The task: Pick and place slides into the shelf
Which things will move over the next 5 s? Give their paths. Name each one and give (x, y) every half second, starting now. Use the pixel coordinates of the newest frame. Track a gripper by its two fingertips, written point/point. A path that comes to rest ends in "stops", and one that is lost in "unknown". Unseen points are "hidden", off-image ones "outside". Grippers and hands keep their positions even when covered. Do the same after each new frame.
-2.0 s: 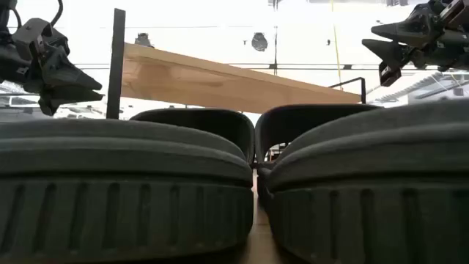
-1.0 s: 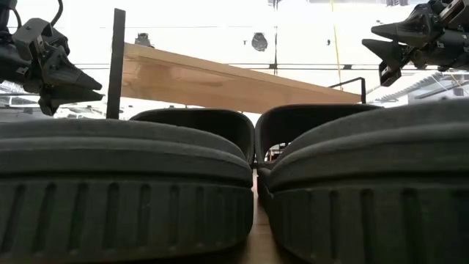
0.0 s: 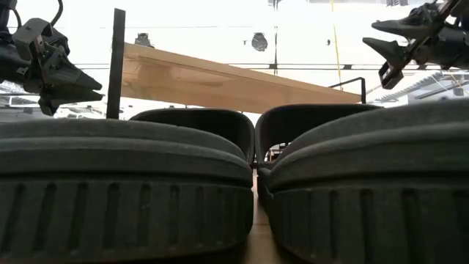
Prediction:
robot's left gripper: (106, 105)/(106, 96) (114, 79)/(116, 67) outside outside outside outside outside outside outside outside outside
robot's right gripper: (371, 26)/(364, 38) (370, 9)/(366, 20) outside outside outside outside outside outside outside outside outside

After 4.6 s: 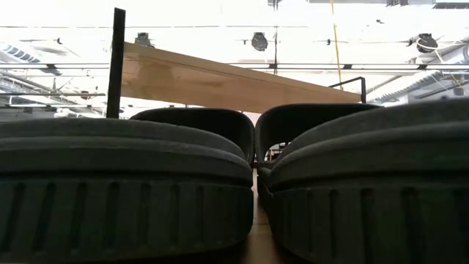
robot's left gripper: outside outside outside outside outside outside outside (219, 66)/(279, 34) (206, 70)/(245, 61) (204, 98)/(236, 109) (196, 126)/(226, 150)

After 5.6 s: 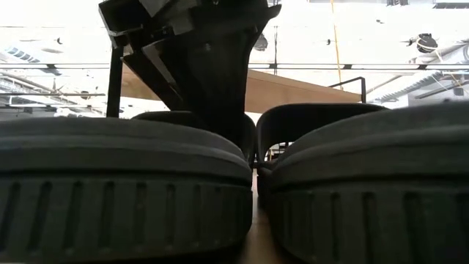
black slide sandal: (125, 186) (124, 186) (123, 184) (125, 183) (126, 178) (127, 173) (133, 119) (163, 73) (171, 72) hidden hidden
robot's left gripper: (194, 135)/(231, 157) (191, 139)/(218, 167) (204, 135)/(232, 160) (210, 135)/(229, 152) (209, 138)/(224, 152) (209, 139)/(224, 152) (214, 136)/(214, 136) (188, 80)/(188, 80) (192, 44)/(192, 44) outside outside

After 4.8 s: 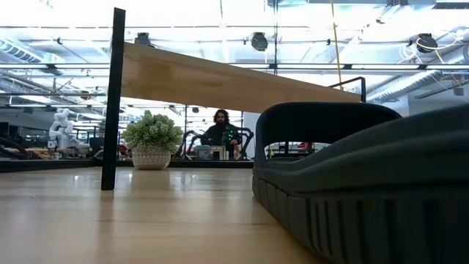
black slide sandal: hidden hidden hidden (190, 7) (193, 19) (192, 21) (191, 22) (188, 23) (188, 24) (185, 25) (184, 25)
robot's left gripper: outside outside outside outside (190, 23)/(190, 23) (191, 22)/(191, 22) (182, 45)/(182, 45) (188, 35)/(188, 35) (187, 43)/(187, 43) (180, 52)/(180, 52) (177, 53)/(178, 53)

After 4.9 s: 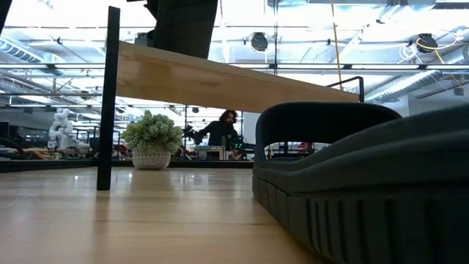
black slide sandal: (184, 25) (185, 26) (191, 29) (195, 32) (197, 33) (198, 33) (199, 33) (202, 36) (209, 42) (216, 49) (223, 56)
robot's left gripper: (178, 53)/(178, 53) (173, 54)/(180, 54) (170, 57)/(181, 57) (169, 57)/(181, 57) (173, 57)/(185, 56) (177, 59)/(190, 57) (179, 59)/(191, 58) (179, 59)/(192, 58) (179, 59)/(192, 58) (182, 59)/(199, 57) (177, 58)/(203, 53)

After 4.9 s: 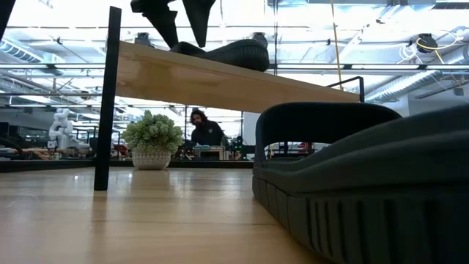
black slide sandal: (223, 56) (223, 56) (223, 56) (223, 56) (223, 56) (223, 56) (223, 56) (223, 56) (220, 56) (219, 55) (213, 44)
robot's left gripper: (178, 60)/(202, 56) outside outside outside stops
robot's right gripper: outside outside outside outside (214, 32)/(215, 33) (211, 47)/(212, 49) (214, 55)/(216, 56) (209, 61)/(211, 62) (201, 64)/(203, 65) (201, 64)/(202, 64) (205, 65)/(205, 65)

